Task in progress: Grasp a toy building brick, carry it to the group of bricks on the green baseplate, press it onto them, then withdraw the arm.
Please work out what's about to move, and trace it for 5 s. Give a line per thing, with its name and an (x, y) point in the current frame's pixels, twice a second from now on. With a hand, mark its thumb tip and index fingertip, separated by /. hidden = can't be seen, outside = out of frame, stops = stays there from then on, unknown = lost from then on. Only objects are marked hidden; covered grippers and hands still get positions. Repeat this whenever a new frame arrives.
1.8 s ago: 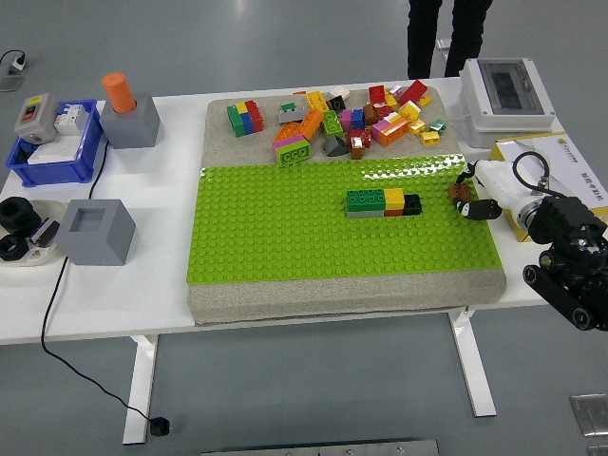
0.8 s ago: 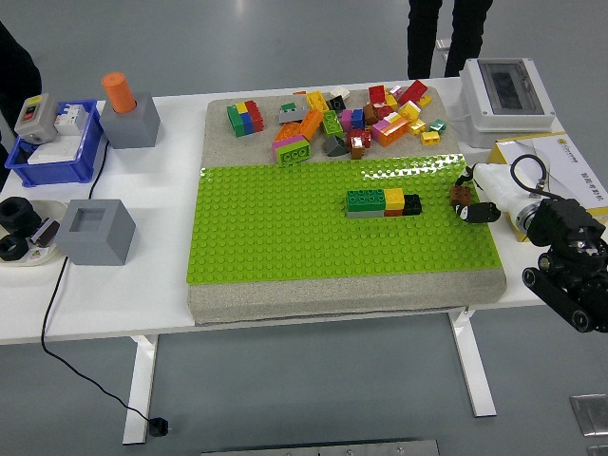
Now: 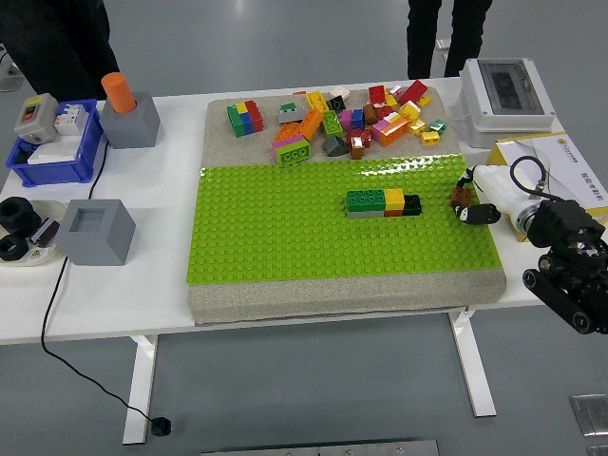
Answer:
brown square toy brick: (461, 198) (448, 192) (433, 190) (419, 194) (415, 197) stops
grey rectangular toy brick: (294, 115) (294, 115) (294, 115) (294, 115) (294, 115) (294, 115) (294, 115) (294, 115) (318, 107) (380, 110) (453, 166)
white and black robot hand: (455, 208)/(457, 186) (444, 203)/(445, 180) (429, 201)/(429, 178) (416, 206)/(414, 182) (413, 210)/(410, 186) (411, 211)/(407, 187) stops
human hand on the left: outside outside (54, 78)/(55, 89) (52, 82)/(53, 91) (75, 90)/(70, 97) (68, 96)/(57, 101) (78, 96)/(68, 100) (112, 80)/(103, 84) (129, 71)/(122, 75) (129, 62)/(127, 68) (125, 39)/(125, 45)
human hand on the right: outside outside (164, 7)/(171, 7) (177, 18)/(185, 17) (178, 25)/(185, 23) (188, 29)/(194, 27) (220, 50)/(229, 48) (272, 85)/(282, 85) (316, 95)/(331, 100) (376, 106)/(396, 113) (459, 165)/(482, 165)

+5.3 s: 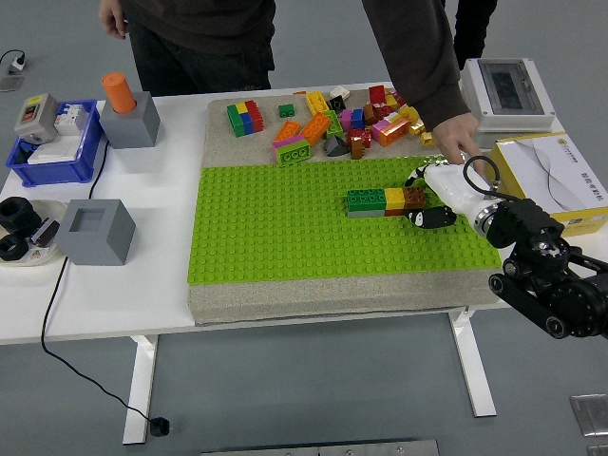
white and black robot hand: (406, 214)/(406, 185) (401, 214)/(400, 171) (404, 215)/(413, 169) (402, 217)/(414, 178) (401, 221)/(416, 188) (400, 222)/(416, 191) (400, 224)/(415, 193) (398, 225)/(413, 195) (399, 218)/(413, 187) (404, 196)/(418, 167) (425, 177)/(441, 149)
human hand on the left: (123, 31)/(123, 39) (97, 48)/(97, 54) outside outside outside outside outside outside outside outside outside
human hand on the right: (456, 168)/(481, 176) (253, 53)/(261, 53) (126, 63)/(135, 61) outside outside outside outside outside outside outside outside

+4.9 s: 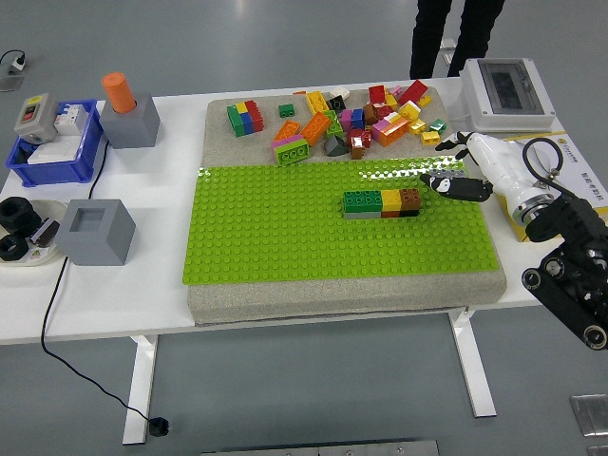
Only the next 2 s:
white and black robot hand: (421, 177)/(436, 148) (440, 180)/(459, 151) (444, 180)/(460, 152) (448, 180)/(459, 153) (451, 183)/(458, 155)

